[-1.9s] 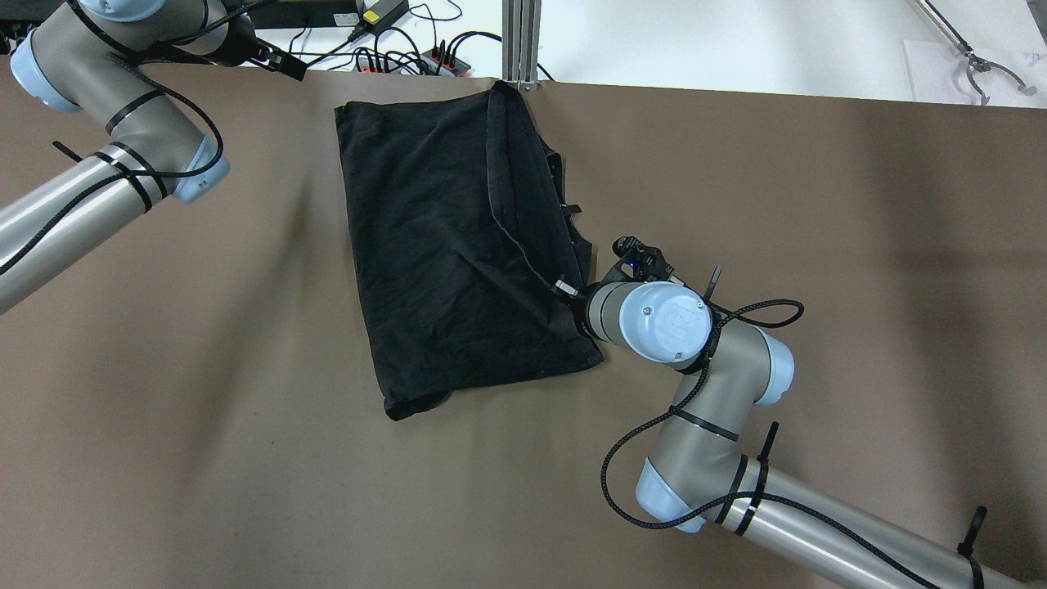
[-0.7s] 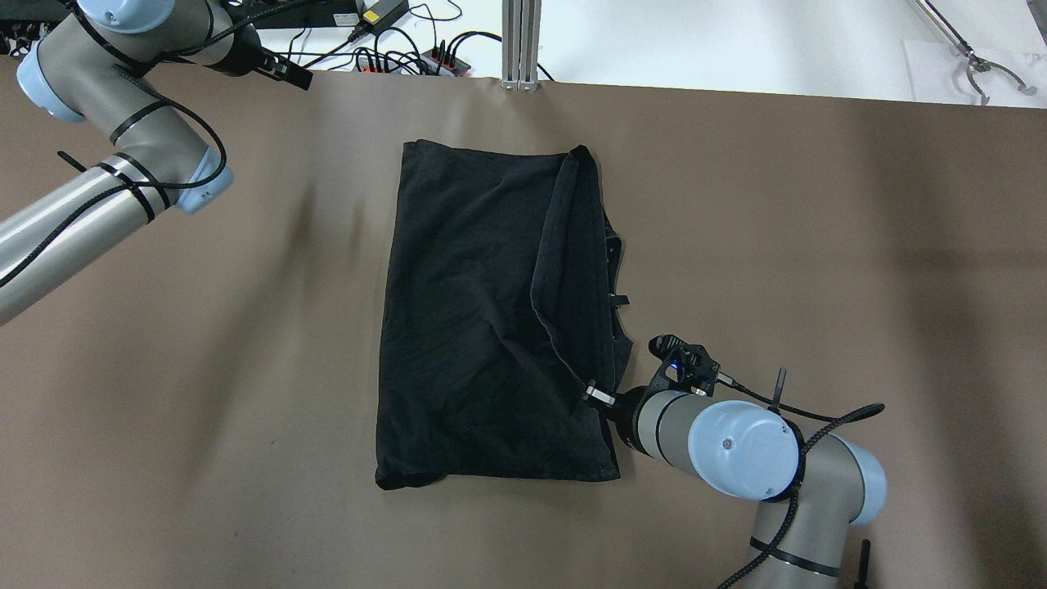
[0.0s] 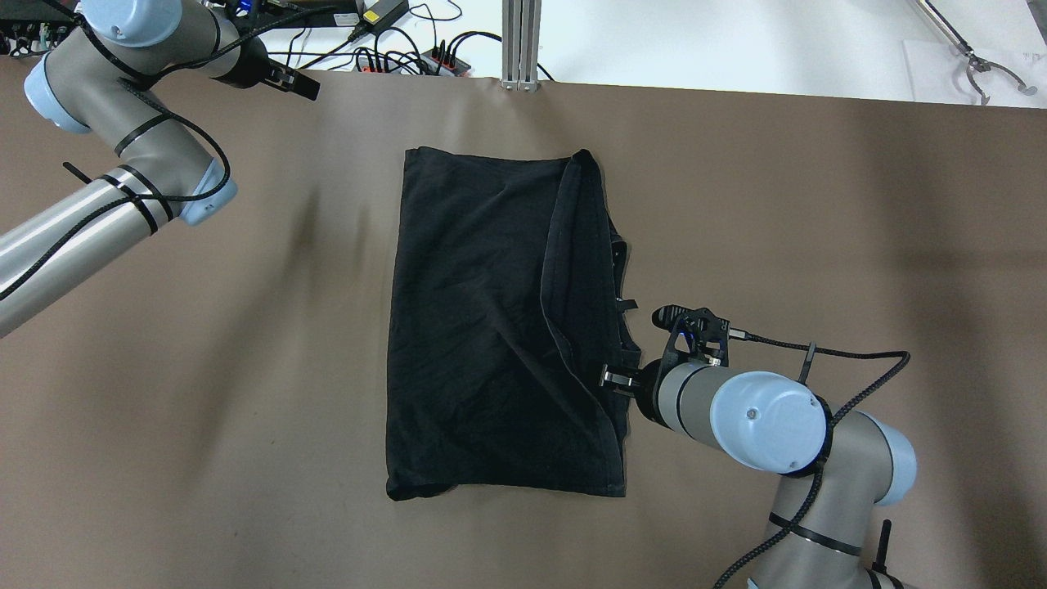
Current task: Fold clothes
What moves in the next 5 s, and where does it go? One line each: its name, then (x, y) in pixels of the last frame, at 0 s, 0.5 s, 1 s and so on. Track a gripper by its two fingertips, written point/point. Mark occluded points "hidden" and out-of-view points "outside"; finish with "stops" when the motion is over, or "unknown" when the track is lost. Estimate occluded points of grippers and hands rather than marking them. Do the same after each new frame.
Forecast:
black garment: (505, 326) (505, 326) (505, 326) (505, 326) (505, 326) (505, 326) (505, 326) (505, 326) (519, 338) (530, 352) (530, 352)
robot's right gripper: (587, 367)/(644, 377) (560, 379)/(605, 367) (573, 381)/(596, 370) (579, 381)/(596, 373) (579, 382)/(597, 374) (578, 384)/(597, 373) (582, 383)/(594, 375) (598, 386)/(598, 385) (640, 415)/(640, 415) (616, 428)/(642, 420) (594, 353)/(649, 342)

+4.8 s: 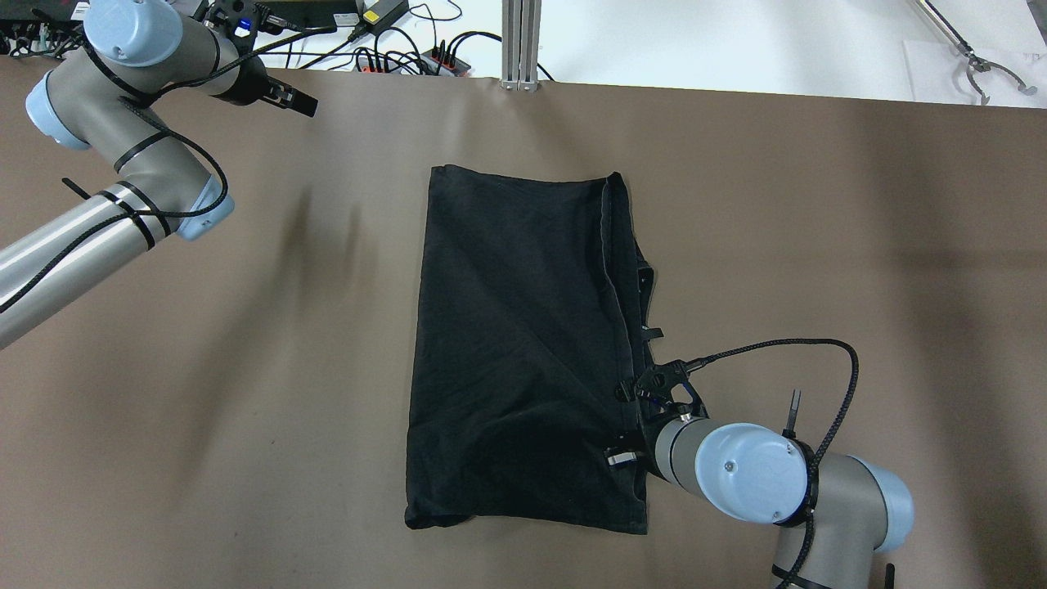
robot's left gripper: (268, 89)/(315, 108) (270, 91)/(317, 110) (271, 91)/(318, 110) (271, 91)/(318, 110) (270, 91)/(317, 110) (271, 94)/(318, 112) (273, 95)/(320, 114) (274, 95)/(320, 114) (274, 95)/(320, 114) (276, 93)/(322, 112) (279, 129)/(326, 140)
robot's right gripper: (602, 387)/(649, 375) (595, 316)/(645, 304) (599, 277)/(638, 268) (615, 270)/(616, 270) (627, 257)/(627, 257) (653, 256)/(655, 255) (625, 247)/(668, 236) (605, 229)/(655, 220) (639, 227)/(689, 216) (663, 201)/(714, 190) (647, 226)/(701, 233)

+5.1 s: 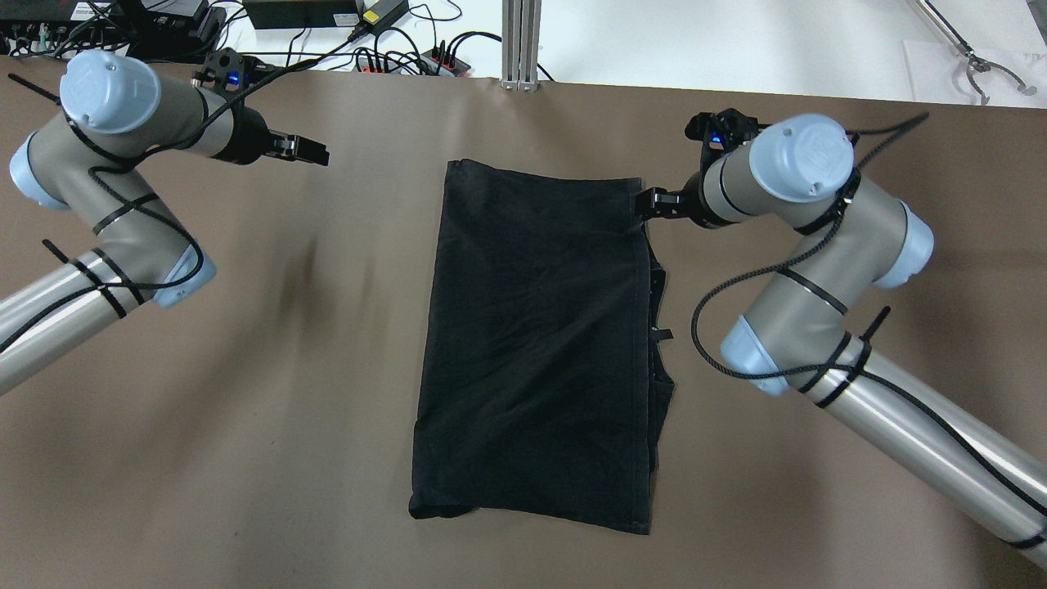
robot's left gripper: (282, 155)/(329, 162) (310, 290)/(353, 283) (356, 432)/(398, 411) (397, 503)/(437, 476) (404, 508)/(443, 480) (417, 498)/(452, 473) (434, 485)/(443, 479) (438, 480)/(439, 479) (437, 473)/(438, 472) stops
robot's right gripper: (646, 246)/(700, 258) (603, 303)/(653, 331) (586, 306)/(632, 344) (585, 303)/(630, 341) (588, 303)/(633, 341) (589, 303)/(633, 341) (589, 305)/(634, 342) (597, 332)/(642, 369) (627, 403)/(669, 442) (618, 427)/(654, 463) (624, 435)/(636, 448)

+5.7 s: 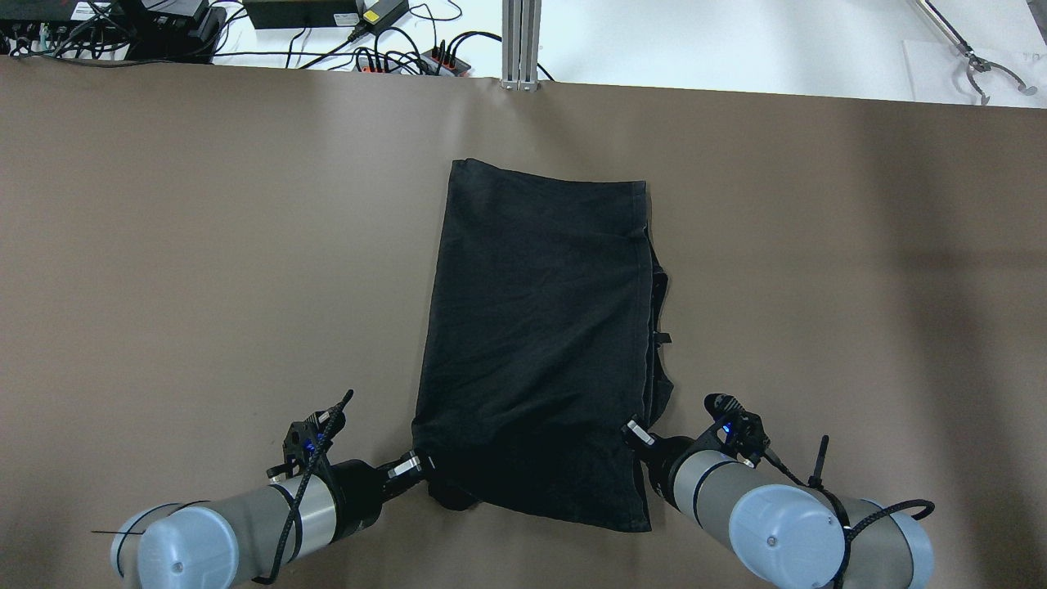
black garment: (543, 349) (541, 384) (540, 380) (553, 339) (550, 315) (548, 296) (549, 295) (548, 293) (548, 293) (548, 293) (554, 285)
robot's left gripper: (440, 465)/(441, 464) (423, 462)/(425, 461) (419, 396)/(420, 395) (453, 278)/(454, 277) (471, 211)/(472, 210) (484, 184)/(485, 183) (472, 174)/(501, 162) (468, 162)/(520, 139) (469, 164)/(521, 140) (464, 170)/(515, 148) (461, 173)/(512, 150)
robot's right gripper: (628, 440)/(630, 441) (608, 486)/(609, 487) (629, 429)/(631, 430) (639, 347)/(641, 348) (643, 313)/(645, 314) (641, 294)/(644, 296) (621, 244)/(662, 278) (593, 275)/(637, 308) (592, 300)/(613, 314) (599, 275)/(599, 275) (657, 194)/(657, 194)

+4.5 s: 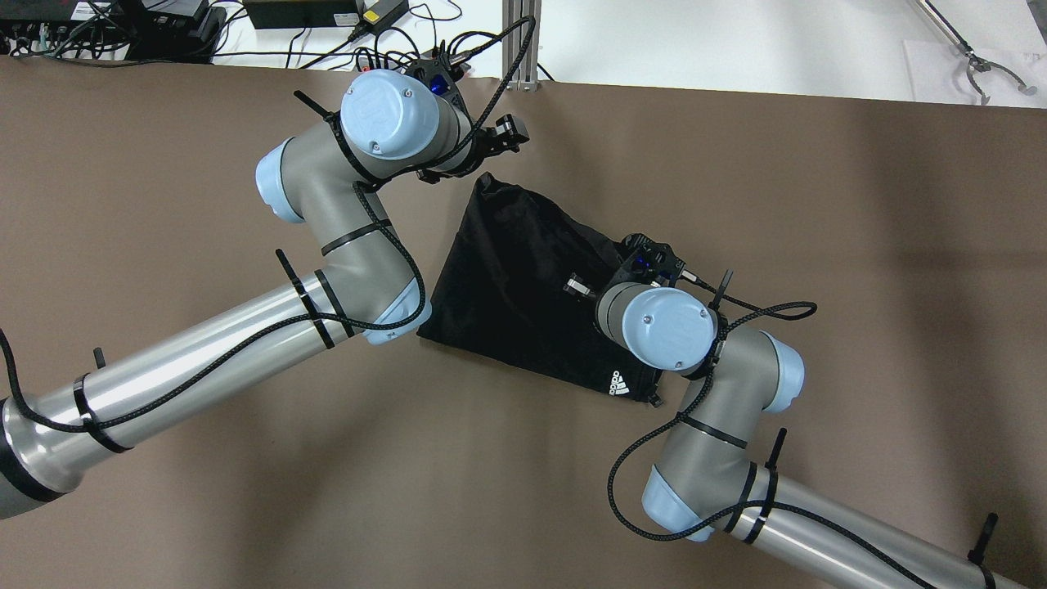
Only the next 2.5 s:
robot's left gripper: (464, 171)/(515, 148) (460, 173)/(512, 150) (455, 175)/(506, 153) (429, 189)/(479, 167) (268, 199)/(322, 192) (0, 140)/(68, 158)
robot's right gripper: (601, 271)/(601, 271) (659, 191)/(659, 191) (661, 175)/(664, 177) (709, 220)/(749, 227) (895, 254)/(960, 239) outside

